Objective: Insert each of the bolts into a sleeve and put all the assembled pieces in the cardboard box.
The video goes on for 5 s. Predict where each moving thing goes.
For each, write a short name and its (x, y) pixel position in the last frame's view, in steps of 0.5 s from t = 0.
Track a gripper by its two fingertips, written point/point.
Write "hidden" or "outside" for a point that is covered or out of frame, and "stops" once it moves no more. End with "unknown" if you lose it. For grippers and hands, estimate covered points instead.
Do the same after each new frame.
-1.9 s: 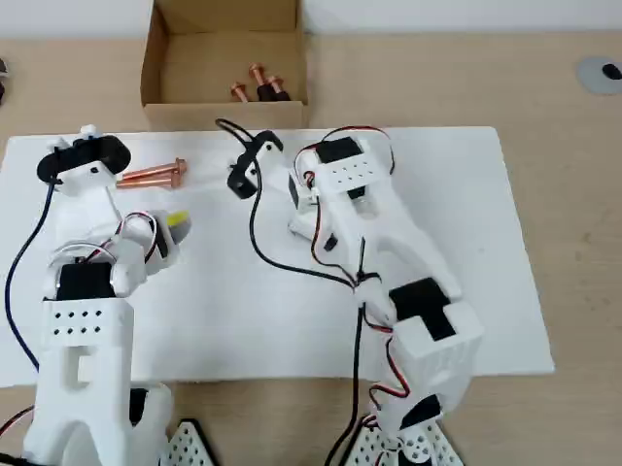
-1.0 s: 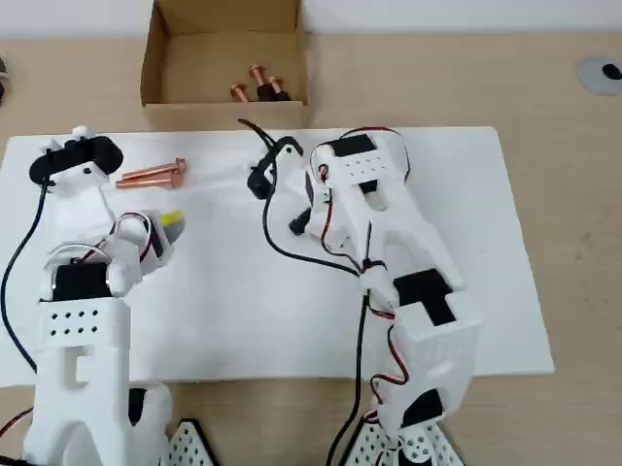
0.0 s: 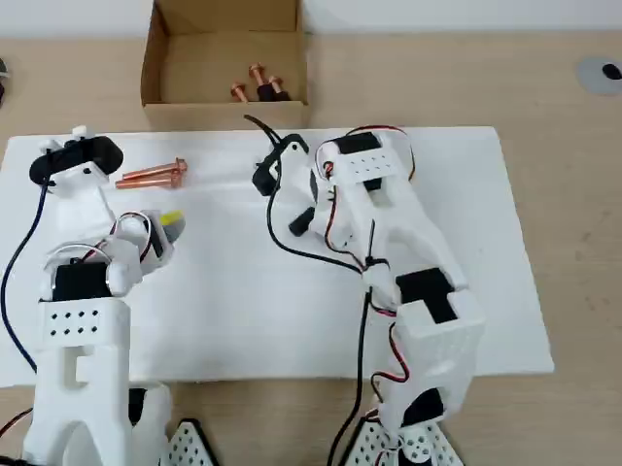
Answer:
copper bolt: (150, 182) (153, 186) (155, 188) (155, 188) (155, 188) (155, 188) (154, 191) (154, 195) (147, 212) (138, 212) (133, 220)
black sleeve: (302, 221) (229, 170) (186, 136) stops
left gripper: (181, 213)/(134, 221) (181, 213)/(134, 221) (181, 213)/(134, 221) (161, 206)/(116, 218) (140, 186)/(100, 207) (155, 159)/(120, 191) (162, 158)/(129, 193) (162, 175)/(130, 207) (156, 193)/(130, 225) (166, 203)/(139, 249) (158, 208)/(133, 246)
right gripper: (323, 230)/(343, 211) (333, 209)/(351, 193) (339, 198)/(356, 184) (343, 179)/(360, 165) (350, 169)/(368, 155) (351, 213)/(369, 198) (353, 231)/(370, 217) stops

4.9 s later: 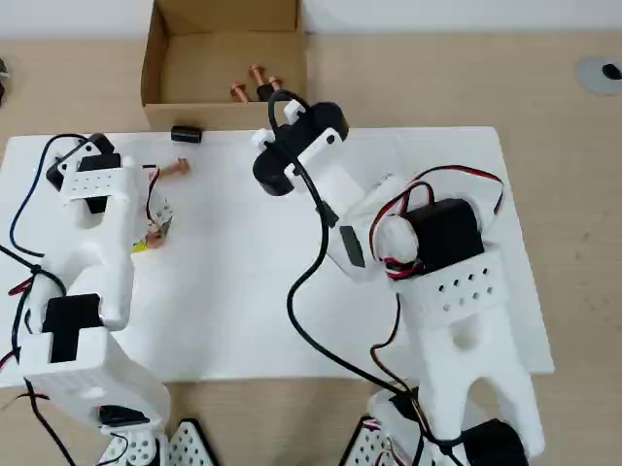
copper bolt: (135, 216) (122, 236) (110, 257) stops
left gripper: (162, 211)/(137, 249) (140, 197)/(115, 234) (119, 183)/(93, 219) (85, 210)/(60, 249) (103, 224)/(85, 284) (105, 230)/(89, 291) (110, 231)/(93, 291) (116, 230)/(96, 290) stops

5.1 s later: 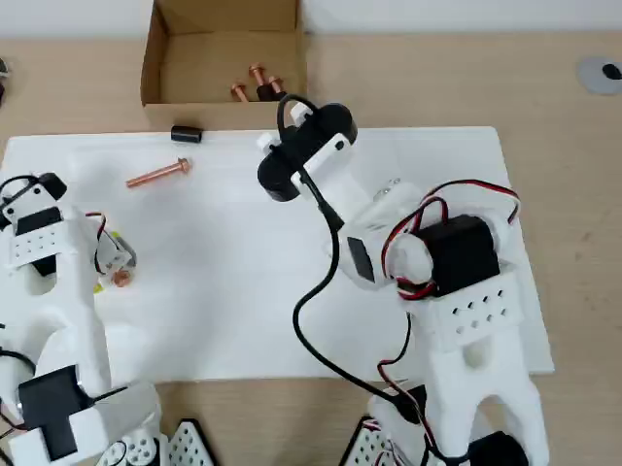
copper bolt: (110, 258) (110, 259) (110, 258) (110, 258) (111, 258) (113, 258) (114, 260) (114, 262) (114, 264) (106, 256) (96, 255)
left gripper: (117, 234)/(96, 290) (120, 239)/(99, 296) (121, 235)/(99, 290) (116, 231)/(98, 283) (119, 232)/(102, 283) (128, 236)/(108, 288) (130, 239)/(109, 288) (129, 241)/(110, 286) (128, 249)/(111, 286) (114, 240)/(96, 266) (95, 227)/(78, 251)

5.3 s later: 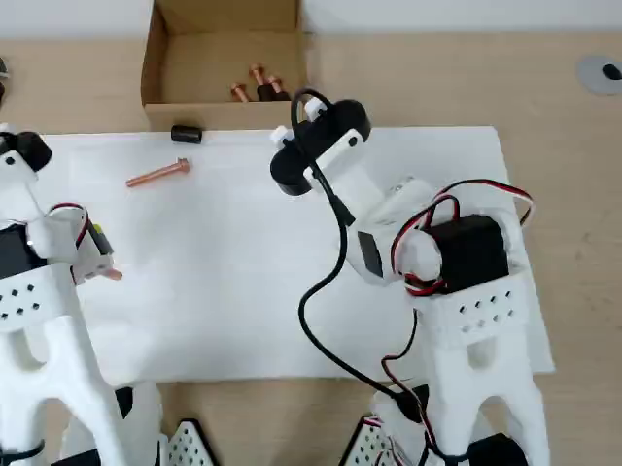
copper bolt: (94, 267) (112, 279) (121, 290) (131, 291) (139, 289) (141, 289) (141, 289) (141, 289) (137, 287) (138, 285) (125, 269)
left gripper: (91, 236)/(75, 261) (100, 246)/(86, 265) (111, 256)/(96, 269) (114, 232)/(94, 265) (119, 226)/(99, 269) (134, 234)/(112, 278) (138, 235)/(116, 281) (152, 243)/(126, 285) (146, 243)/(123, 280) (135, 261)/(121, 274) (121, 244)/(108, 256)
right gripper: (367, 236)/(385, 221) (367, 236)/(385, 221) (371, 245)/(388, 230) (373, 251)/(391, 236) stops

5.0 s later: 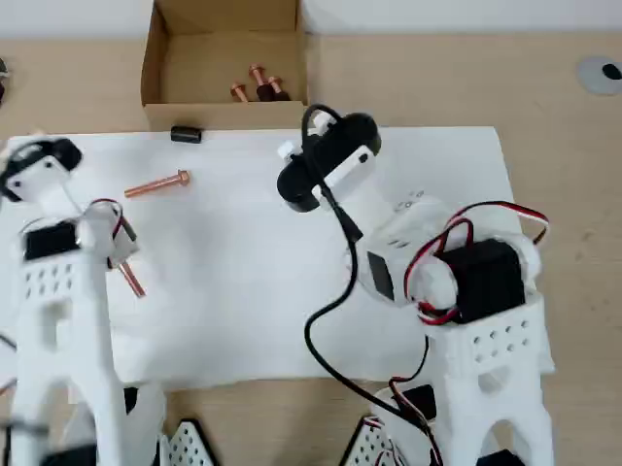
copper bolt: (125, 269) (94, 234) (75, 202) (114, 188) (168, 190) (194, 216) (210, 231) (212, 228) (213, 225) (218, 225) (223, 230)
black sleeve: hidden hidden hidden (255, 203) (256, 235) (244, 254) (236, 265) stops
left gripper: (121, 244)/(108, 256) (87, 213)/(72, 223) (66, 184)/(49, 194) (100, 167)/(84, 179) (160, 167)/(142, 175) (190, 194)/(172, 198) (209, 209)/(190, 210) (210, 205)/(191, 206) (212, 202)/(192, 202) (217, 202)/(197, 203) (223, 209)/(203, 209)
right gripper: (372, 252)/(390, 238) (317, 227)/(336, 213) (267, 208)/(288, 194) (247, 218)/(269, 205) (246, 246)/(269, 233) (235, 265)/(256, 250) (228, 277)/(249, 261) stops

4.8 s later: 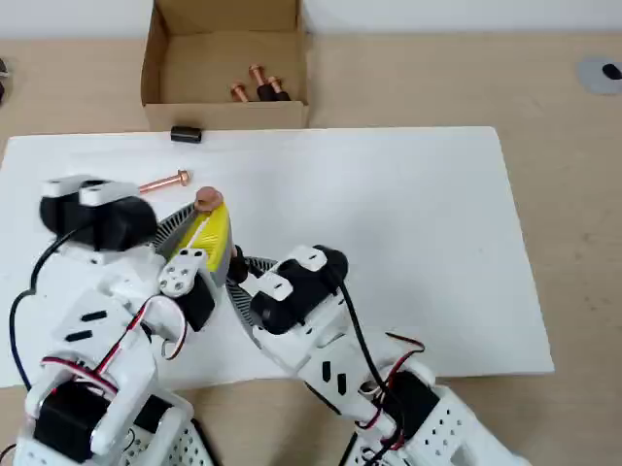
copper bolt: (221, 226) (225, 237) (240, 263) (245, 265) (253, 220) (255, 165) hidden hidden hidden hidden hidden
black sleeve: (236, 264) (238, 265) (241, 268) (244, 268) (253, 260) hidden hidden hidden hidden hidden hidden
left gripper: (221, 203)/(200, 204) (226, 217)/(206, 217) (242, 269)/(221, 258) (202, 268)/(167, 263) (126, 240)/(87, 252) (98, 236)/(63, 255) (104, 245)/(71, 264) (107, 247)/(73, 265) (109, 250)/(76, 268) (110, 252)/(77, 269) (113, 257)/(80, 274)
right gripper: (228, 277)/(249, 260) (230, 278)/(250, 261) (233, 277)/(254, 260) (235, 274)/(257, 258) (242, 230)/(265, 215) (243, 148)/(265, 135) (241, 86)/(263, 75) (243, 82)/(265, 72) (252, 63)/(273, 55) (249, 71)/(268, 63) (248, 85)/(269, 76)

